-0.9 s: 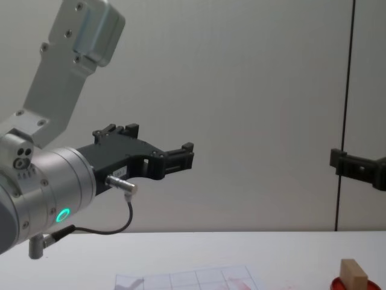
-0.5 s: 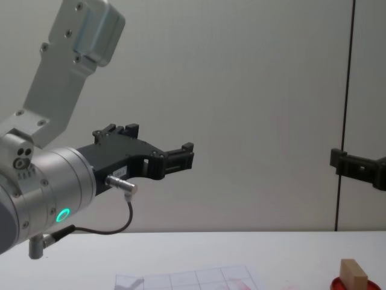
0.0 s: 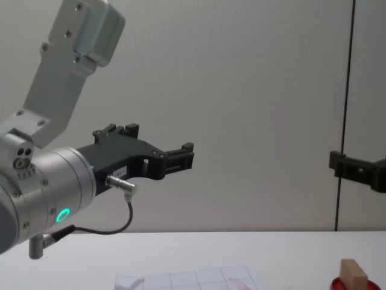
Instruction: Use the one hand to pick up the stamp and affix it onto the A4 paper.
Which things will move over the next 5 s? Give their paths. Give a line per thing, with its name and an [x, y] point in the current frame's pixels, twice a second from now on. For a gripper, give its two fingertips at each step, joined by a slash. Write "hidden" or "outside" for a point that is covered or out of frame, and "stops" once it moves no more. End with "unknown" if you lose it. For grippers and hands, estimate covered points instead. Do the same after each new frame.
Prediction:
wooden stamp block: [353, 277] [353, 277] [353, 277] [353, 277] [353, 277] [353, 277] [356, 277] [363, 273] [368, 279] [365, 283] [358, 280]
robot's right gripper: [320, 167]/[372, 158] [311, 201]/[367, 196] [313, 236]/[372, 233] [317, 258]/[375, 254] [314, 272]/[370, 267] [325, 277]/[357, 275] [339, 278]/[352, 277] [346, 271]/[359, 271] [352, 281]/[365, 281] [347, 289]/[361, 288] outside

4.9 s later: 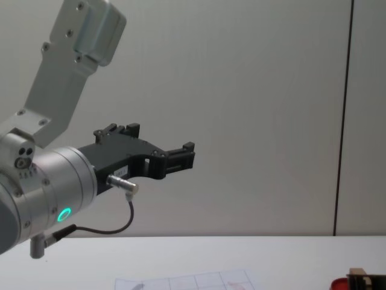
wooden stamp block: [361, 284] [348, 264] [320, 238] [278, 252] [252, 279] [243, 287] [241, 286] [248, 277] [283, 250] [307, 260] [331, 270]
round red ink pad: [355, 288] [346, 284] [342, 284] hidden hidden hidden hidden hidden [342, 285] stops
white grid paper sheet: [188, 286] [188, 282] [188, 282] [188, 283] [188, 283] [186, 283] stops
robot's right gripper: outside [333, 283]/[346, 283] [301, 229]/[314, 228] [253, 258]/[266, 256] outside outside outside outside [275, 251]/[288, 250] [329, 267]/[342, 265] [335, 277]/[348, 276]

